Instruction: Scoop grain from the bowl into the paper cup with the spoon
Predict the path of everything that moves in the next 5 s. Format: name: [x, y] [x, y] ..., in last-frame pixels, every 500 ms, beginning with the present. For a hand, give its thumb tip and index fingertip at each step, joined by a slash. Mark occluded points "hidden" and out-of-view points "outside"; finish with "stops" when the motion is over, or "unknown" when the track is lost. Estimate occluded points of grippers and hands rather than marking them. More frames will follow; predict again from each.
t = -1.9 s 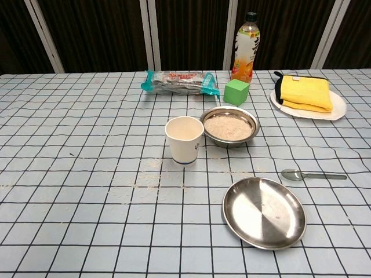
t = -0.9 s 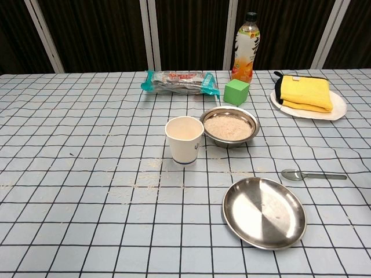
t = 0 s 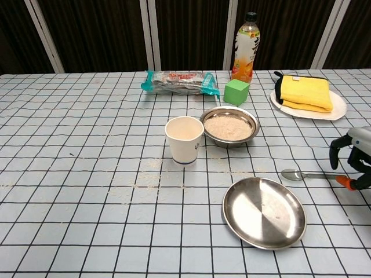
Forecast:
clear gray plastic spoon: [311, 175] [311, 175] [311, 175] [311, 175] [309, 169] [309, 147] [284, 97] [264, 107] [253, 114] [245, 122] [248, 125]
five-fingered robot hand: [337, 178]/[334, 168] [332, 181]/[331, 171] [332, 181]/[330, 173] [330, 180]/[329, 174] [329, 174]/[329, 168] [330, 150]/[329, 144] [304, 97]/[304, 91] [281, 101]/[278, 96] [267, 108]/[263, 104] [257, 120]/[254, 115] [262, 123]/[262, 118]

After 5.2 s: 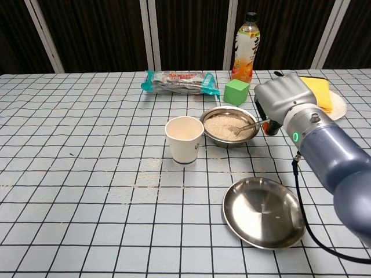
clear gray plastic spoon: [249, 126] [245, 120] [253, 126] [248, 122] [238, 115] [222, 115] [209, 121] [205, 123] [204, 123] [201, 123] [200, 121]
five-fingered robot hand: [264, 125]/[264, 119] [267, 119]/[267, 114] [273, 126]/[274, 121] [270, 123]/[271, 118] [261, 116]/[263, 110] [247, 115]/[248, 110] [233, 120]/[234, 114] [228, 119]/[228, 113] [225, 117]/[224, 111] [221, 116]/[217, 109] [217, 114]/[213, 108]

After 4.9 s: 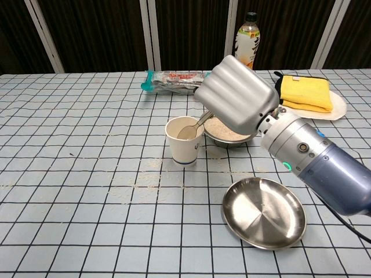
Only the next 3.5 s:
clear gray plastic spoon: [200, 122] [200, 115] [202, 118] [203, 122] [204, 94] [261, 151] [278, 192] [280, 206]
five-fingered robot hand: [217, 115]/[213, 109] [216, 107]/[212, 101] [219, 109]/[214, 104] [219, 114]/[215, 108] [227, 84]/[225, 77] [284, 142]/[281, 136] [299, 182]/[291, 170] [313, 191]/[277, 147]

